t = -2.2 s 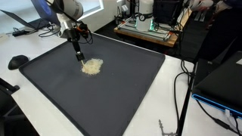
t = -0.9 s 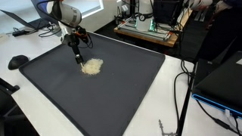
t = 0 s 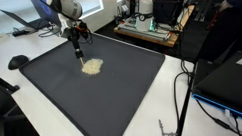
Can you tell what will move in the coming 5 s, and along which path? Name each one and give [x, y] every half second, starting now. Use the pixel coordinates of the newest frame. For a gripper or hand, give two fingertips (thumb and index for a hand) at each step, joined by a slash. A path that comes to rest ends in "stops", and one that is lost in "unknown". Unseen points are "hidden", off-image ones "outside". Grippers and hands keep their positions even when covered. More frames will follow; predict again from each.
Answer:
thin wooden stick: [82, 61] [88, 53] [88, 51] [87, 48] [87, 47] [90, 47] [94, 47] [96, 48] [96, 48] [92, 50] [84, 48]
human hand: [212, 22]/[209, 28] [210, 22]/[208, 28] [209, 22]/[207, 27] [208, 21]/[207, 27] [208, 21]/[206, 27] stops
gripper: [81, 57]/[81, 56] [88, 50]/[88, 49] [90, 44]/[90, 43] [89, 43]/[90, 42] [85, 40]/[87, 40] [90, 42]/[91, 43] [94, 41]/[96, 41] [99, 43]/[101, 43] [98, 43]/[100, 43] [92, 43]/[94, 43] [87, 44]/[89, 45]

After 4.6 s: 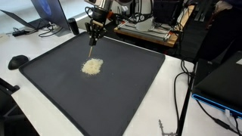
thin wooden stick: [91, 50] [82, 48] [79, 44] [83, 40] [87, 45] [87, 51] [86, 57] [85, 59] [86, 61] stops
gripper: [92, 43]/[94, 44] [85, 44]/[87, 44] [74, 33]/[76, 34] [81, 32]/[83, 32] [86, 37]/[88, 37] [84, 46]/[85, 47] [83, 51]/[85, 52] [83, 53]/[85, 54] [83, 56]/[85, 56] stops

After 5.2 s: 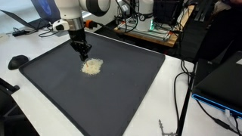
thin wooden stick: [86, 63] [86, 63] [86, 63] [84, 61] [82, 57] [81, 51] [80, 48] [77, 52] [77, 57] [77, 60] [77, 62]
human hand: [207, 22]/[206, 28] [207, 22]/[206, 28] [207, 22]/[206, 28] [207, 22]/[205, 28] [206, 22]/[205, 28] [205, 22]/[204, 28] [202, 20]/[202, 26] [191, 11]/[194, 21] [184, 7]/[187, 18] [183, 9]/[184, 21] [184, 8]/[185, 18]
gripper: [84, 58]/[85, 58] [84, 58]/[85, 58] [84, 58]/[85, 58] [82, 56]/[83, 57] [79, 51]/[81, 52] [79, 43]/[81, 43] [75, 41]/[77, 41] [70, 44]/[71, 44] [73, 52]/[74, 52] [74, 56]/[74, 56] [73, 58]/[74, 57]

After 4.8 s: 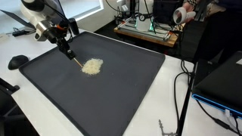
thin wooden stick: [77, 62] [76, 63] [75, 63] [74, 62] [80, 61] [87, 59] [92, 60] [96, 62] [102, 65] [106, 62] [106, 56]
human hand: [182, 11]/[183, 22] [186, 4]/[189, 12] outside outside outside [209, 22]/[207, 28] stops
gripper: [73, 57]/[74, 56] [73, 59]/[74, 59] [67, 58]/[67, 57] [68, 56]/[69, 56] [75, 53]/[77, 53] [83, 50]/[85, 51] [90, 54]/[92, 54] [96, 57]/[99, 58] [103, 62]/[104, 62] [108, 59]/[110, 60] [107, 50]/[109, 51]

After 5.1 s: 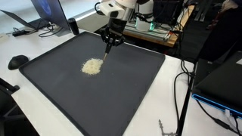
thin wooden stick: [105, 55] [103, 52] [100, 48] [97, 42] [91, 36] [89, 37] [89, 42] [89, 49] [89, 53] [91, 56] [92, 59]
gripper: [107, 50]/[109, 50] [104, 44]/[106, 45] [100, 41]/[102, 42] [98, 35]/[100, 35] [89, 28]/[90, 28] [86, 28]/[87, 28] [87, 36]/[88, 36] [87, 43]/[88, 43] [87, 47]/[88, 48] [89, 51]/[91, 51] [90, 54]/[92, 54]

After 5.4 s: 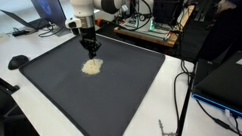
thin wooden stick: [93, 61] [93, 61] [93, 61] [93, 61] [93, 61] [92, 57] [92, 54] [98, 57] [103, 59] [106, 60] [108, 60]
gripper: [92, 56]/[93, 56] [92, 56]/[93, 57] [92, 56]/[93, 57] [92, 56]/[93, 57] [91, 55]/[93, 56] [90, 51]/[92, 52] [91, 48]/[93, 49] [99, 51]/[101, 52] [104, 55]/[106, 55] [108, 57]/[110, 58] [112, 58]/[114, 59]

